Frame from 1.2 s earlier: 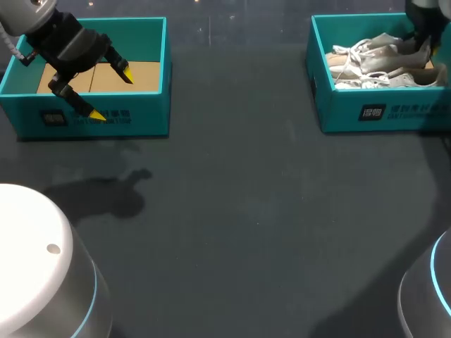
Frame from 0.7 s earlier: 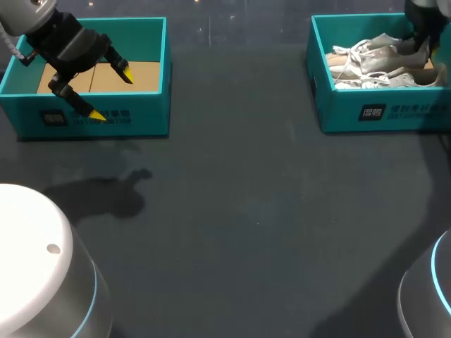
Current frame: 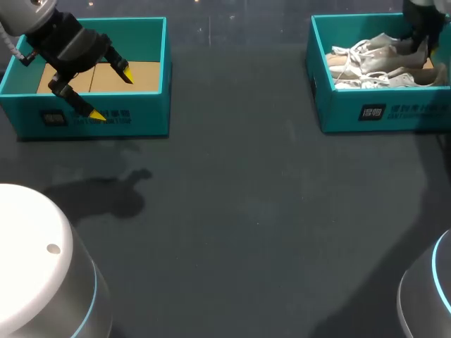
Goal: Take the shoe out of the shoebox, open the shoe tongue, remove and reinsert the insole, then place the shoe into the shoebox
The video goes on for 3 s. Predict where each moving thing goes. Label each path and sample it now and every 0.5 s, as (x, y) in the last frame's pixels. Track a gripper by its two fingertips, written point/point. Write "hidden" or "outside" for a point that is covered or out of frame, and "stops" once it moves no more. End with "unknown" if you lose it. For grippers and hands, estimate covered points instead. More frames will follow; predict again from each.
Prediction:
robot's left gripper: (128, 86)/(104, 118) (128, 86)/(104, 118) (128, 86)/(104, 118) (128, 86)/(104, 118) (128, 86)/(104, 118) (128, 86)/(104, 118) (109, 63)/(99, 96)
robot's right gripper: (420, 60)/(427, 58) (414, 62)/(428, 57) (408, 55)/(439, 44) (410, 40)/(443, 30) (411, 18)/(445, 10) (410, 5)/outside (404, 8)/outside

